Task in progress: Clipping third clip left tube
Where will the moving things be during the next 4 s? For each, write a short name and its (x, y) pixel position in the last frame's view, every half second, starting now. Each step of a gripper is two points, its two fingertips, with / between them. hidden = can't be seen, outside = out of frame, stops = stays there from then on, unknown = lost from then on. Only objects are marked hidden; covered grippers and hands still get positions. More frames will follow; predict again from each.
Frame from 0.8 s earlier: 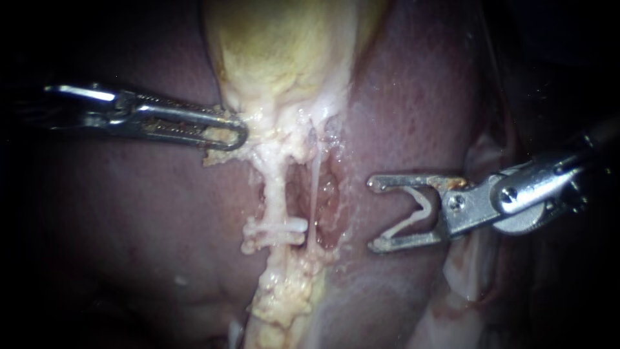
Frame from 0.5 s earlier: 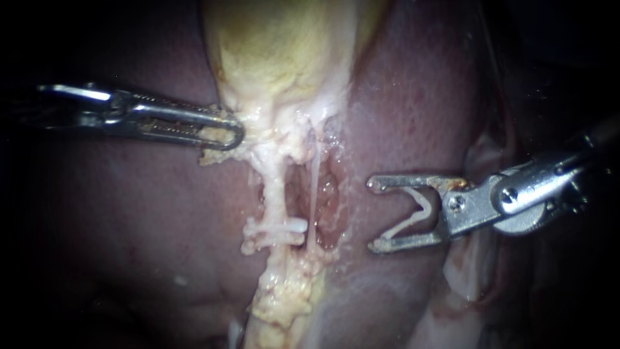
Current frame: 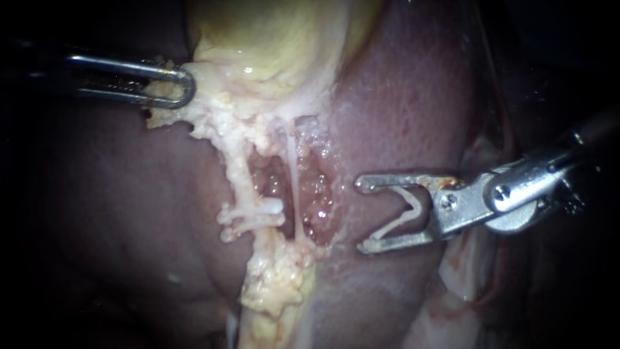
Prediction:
white plastic clip: (397, 209) (326, 193) (305, 191) (284, 190) (246, 180) (233, 178) (237, 180) (240, 183) (240, 189)
left gripper: (195, 88)/(190, 93) (201, 93)/(197, 98) stops
right gripper: (356, 182)/(360, 247) (290, 166)/(285, 231) (270, 165)/(266, 227) (250, 165)/(247, 224) (209, 158)/(205, 211) (195, 160)/(192, 202) (200, 167)/(198, 194) (203, 175)/(202, 188) (202, 180)/(201, 193)

